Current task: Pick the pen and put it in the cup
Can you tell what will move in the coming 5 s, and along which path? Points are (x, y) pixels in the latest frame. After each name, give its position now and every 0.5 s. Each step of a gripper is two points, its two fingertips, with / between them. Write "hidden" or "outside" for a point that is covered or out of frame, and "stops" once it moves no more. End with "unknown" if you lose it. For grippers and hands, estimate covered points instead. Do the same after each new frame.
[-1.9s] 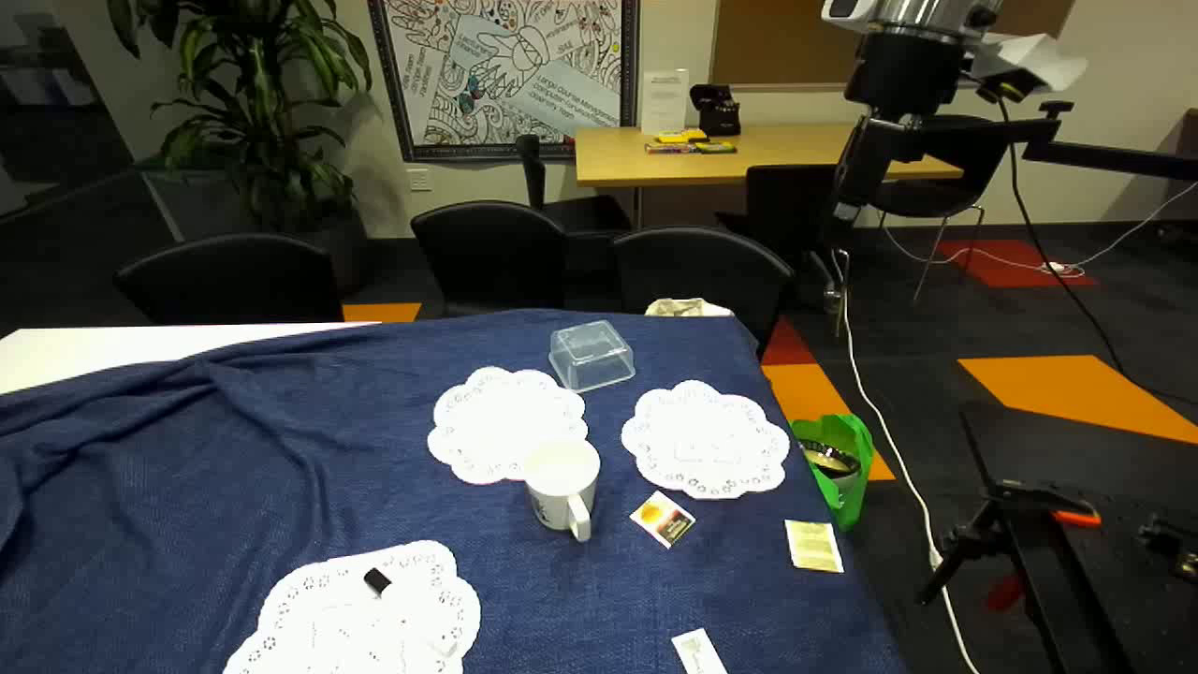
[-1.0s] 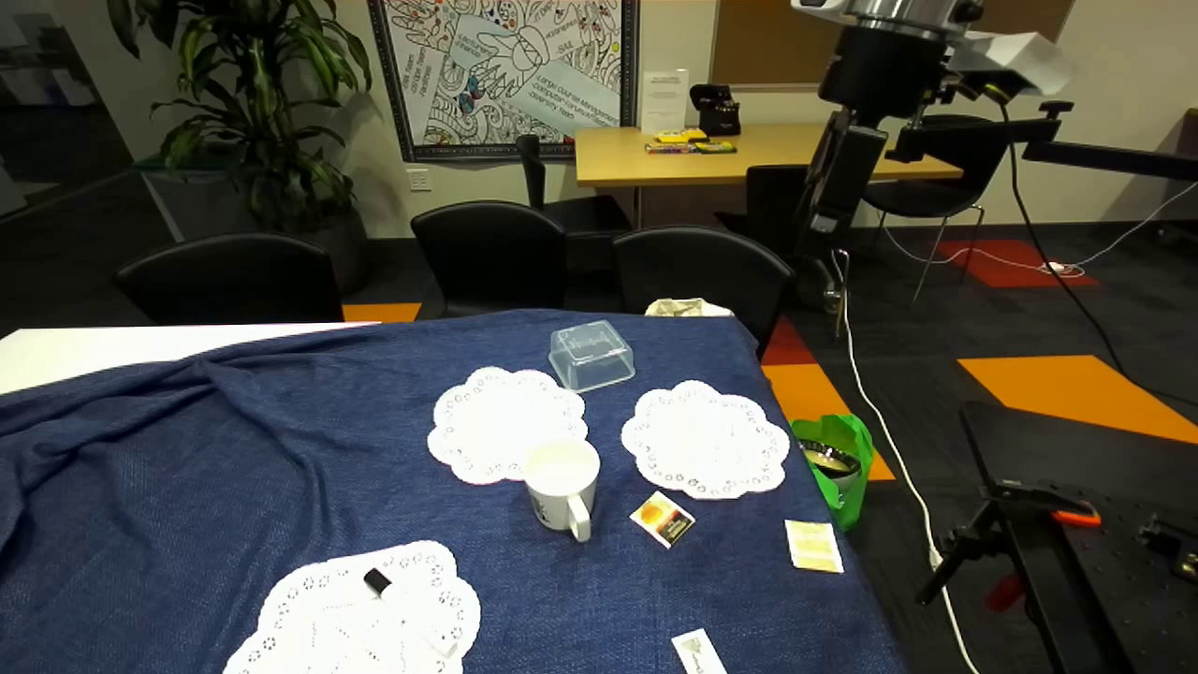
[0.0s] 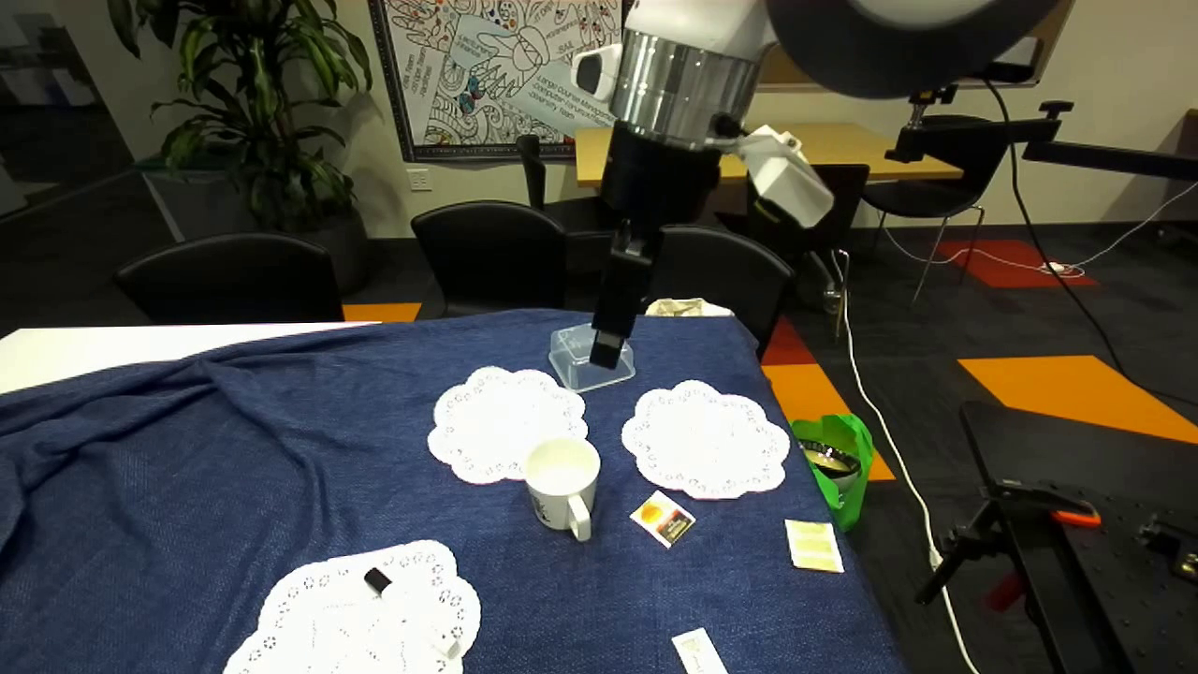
gripper: (619, 305)/(603, 357) (564, 376)/(521, 435) (545, 454)/(484, 520) (535, 485)/(469, 553) (524, 494)/(457, 563) (491, 515)/(421, 585) (479, 541)/(412, 609) (467, 561)/(403, 628) (448, 572)/(384, 639) (427, 596)/(394, 632) (422, 609)/(408, 624)

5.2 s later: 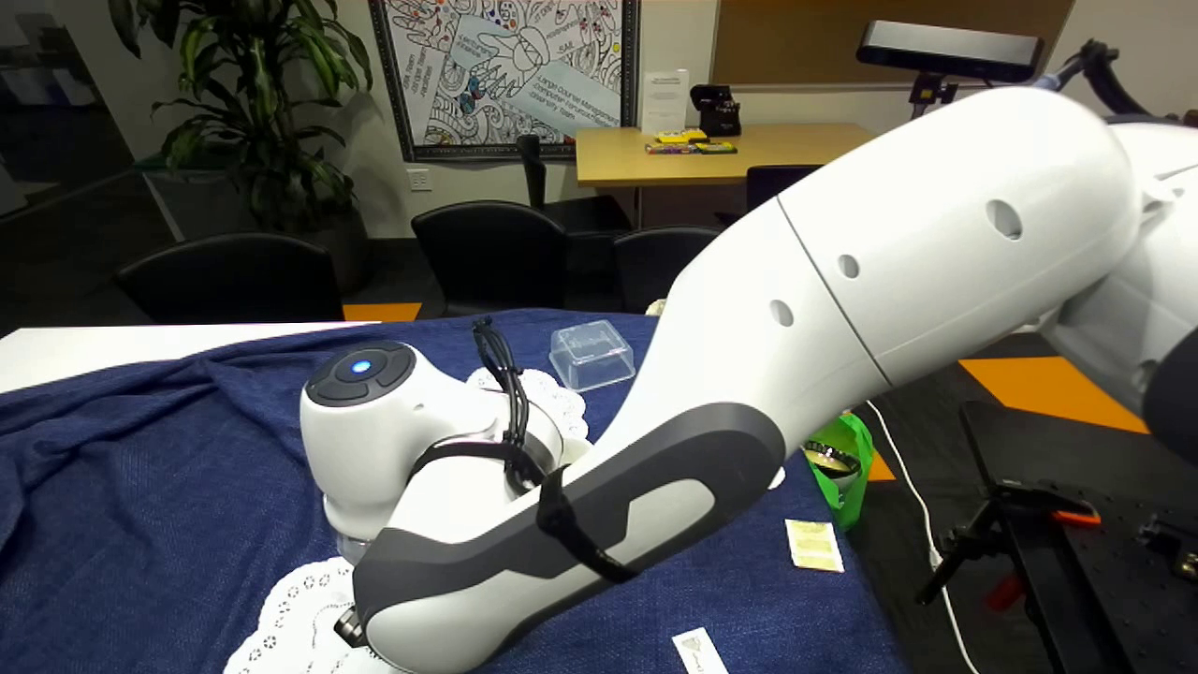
white marker pen with black cap: hidden hidden hidden hidden (497, 466) (540, 461) (541, 455) hidden (578, 399) hidden (582, 399)
gripper: (418, 609)/(405, 624) (388, 588)/(373, 603) (384, 532)/(368, 546) (421, 472)/(404, 484) (510, 444)/(494, 456) (527, 447)/(511, 459) (528, 417)/(512, 425) (550, 410)/(532, 414) (581, 405)/(563, 406) (588, 384)/(571, 384) (590, 406)/(574, 406)

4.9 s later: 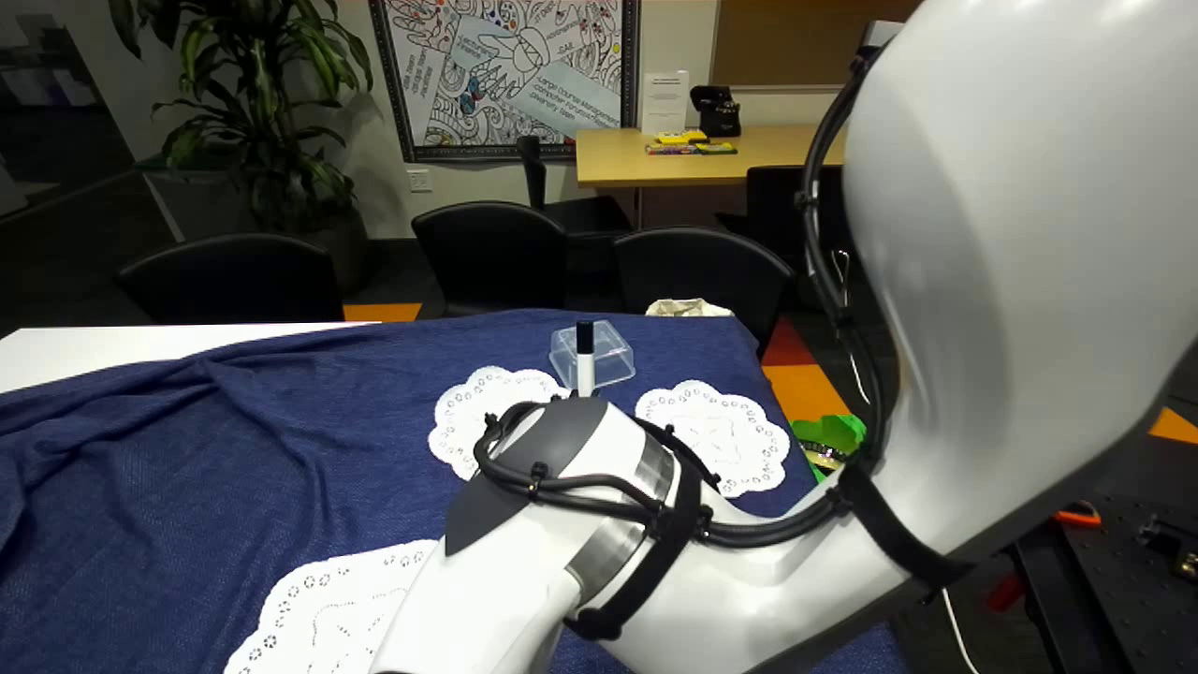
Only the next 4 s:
white marker pen with black cap: (586, 395) (572, 410) (557, 424) (544, 435) (556, 463) (556, 464) hidden hidden (556, 464)
gripper: (592, 400)/(576, 400) (574, 415)/(558, 415) (567, 427)/(551, 427) (580, 431)/(525, 430) (586, 431)/(517, 429) (583, 409)/(511, 400) (610, 338)/(530, 317) (649, 251)/(566, 222) (670, 211)/(587, 180)

